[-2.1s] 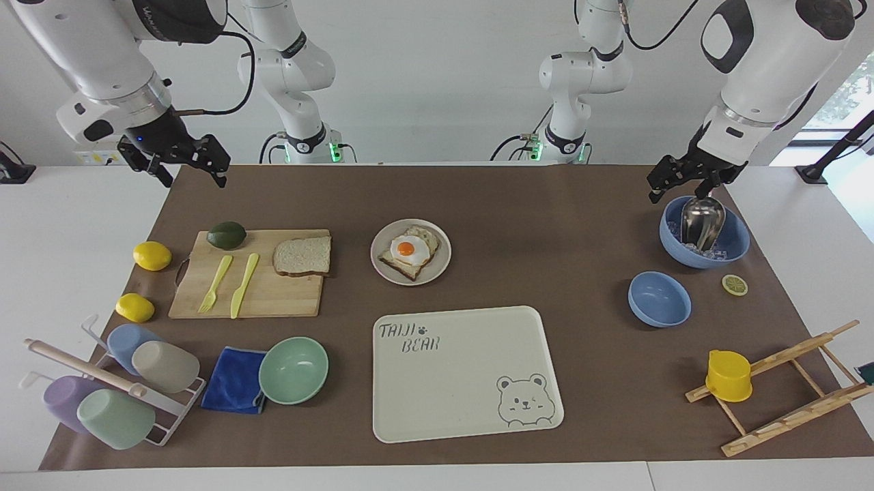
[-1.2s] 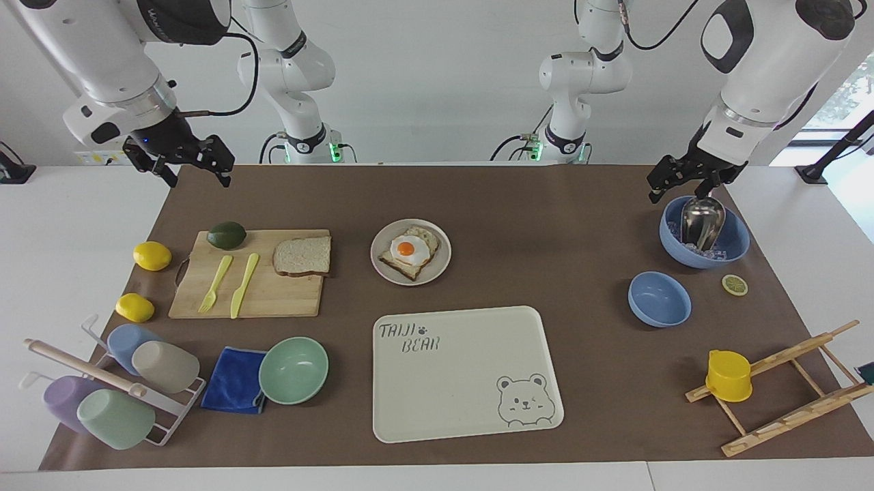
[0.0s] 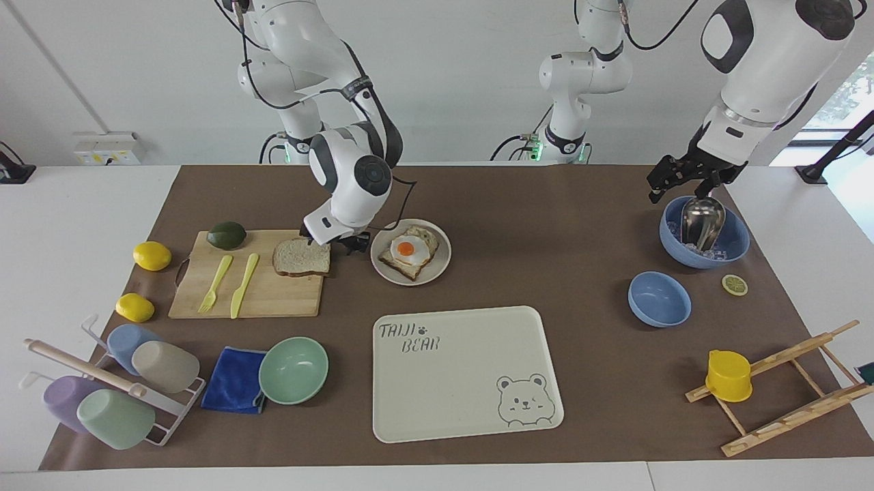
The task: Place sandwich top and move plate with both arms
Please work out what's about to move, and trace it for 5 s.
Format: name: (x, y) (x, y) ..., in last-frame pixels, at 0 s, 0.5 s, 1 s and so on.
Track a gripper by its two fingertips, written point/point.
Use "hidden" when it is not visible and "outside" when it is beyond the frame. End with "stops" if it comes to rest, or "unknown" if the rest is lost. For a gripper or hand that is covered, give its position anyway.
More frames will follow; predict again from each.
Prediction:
plain bread slice: (302, 255) (302, 256) (302, 257) (300, 256) (311, 255) (367, 247) (393, 247) (401, 248) stops
robot's right gripper: (311, 242)/(346, 252) (307, 247)/(339, 255) (305, 251)/(332, 257) (315, 253)/(322, 255) (319, 249)/(324, 250) (376, 233)/(380, 234) (405, 236)/(409, 236) (418, 240)/(422, 241) (415, 241)/(435, 244) (402, 241)/(438, 247) (320, 222)/(361, 227)

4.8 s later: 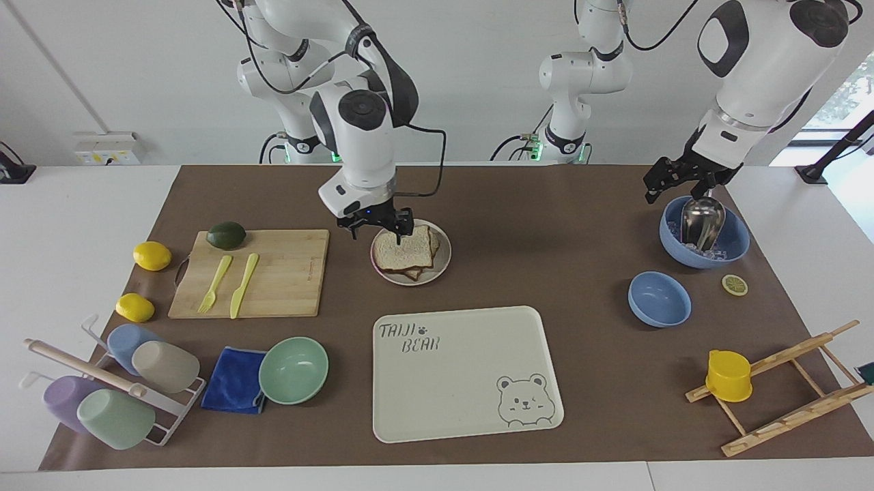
plain bread slice: (403, 248) (403, 248) (403, 248) (403, 248) (403, 248) (403, 248) (403, 248) (403, 248) (404, 249) (407, 254) (420, 267)
round beige plate: (411, 252) (411, 252) (411, 252) (411, 252) (411, 252) (411, 252) (411, 252) (411, 252) (412, 253) (417, 256) (430, 268)
bread slice with fried egg: (410, 252) (410, 252) (410, 252) (410, 252) (410, 252) (410, 252) (410, 252) (410, 252) (411, 253) (415, 257) (428, 270)
robot's left gripper: (653, 199)/(695, 195) (604, 212)/(643, 212) (507, 241)/(543, 243) (456, 262)/(490, 264) (448, 259)/(481, 261) (442, 251)/(473, 253) (443, 249)/(470, 251) (440, 247)/(460, 248) (444, 249)/(448, 249) (445, 248)/(447, 248) (464, 256)/(466, 255)
robot's right gripper: (358, 236)/(397, 242) (256, 202)/(299, 206) (202, 196)/(249, 197) (181, 199)/(228, 200) (174, 206)/(222, 207) (175, 202)/(222, 203) (178, 201)/(225, 202) (182, 200)/(229, 201) stops

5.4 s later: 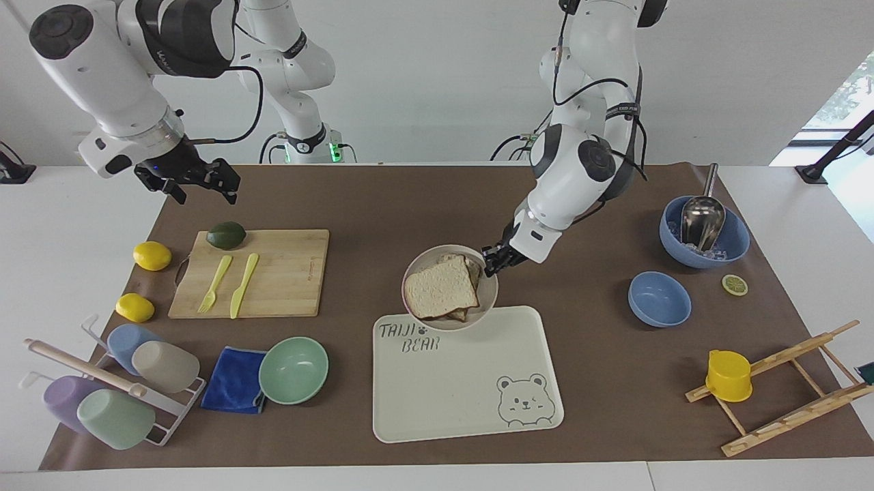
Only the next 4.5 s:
plain bread slice: (441, 288) (457, 338) (453, 359) (448, 357) stops
round beige plate: (449, 286) (464, 334) (461, 357) stops
bread slice with fried egg: (448, 289) (463, 336) (459, 358) stops
robot's left gripper: (490, 276)/(492, 275) (506, 322)/(507, 321) (503, 345)/(505, 344) (495, 346)/(497, 346) (493, 341)/(500, 341) (494, 334)/(523, 335) (550, 310)/(583, 310) (633, 264)/(672, 261) (669, 200)/(711, 196) (648, 183)/(693, 180)

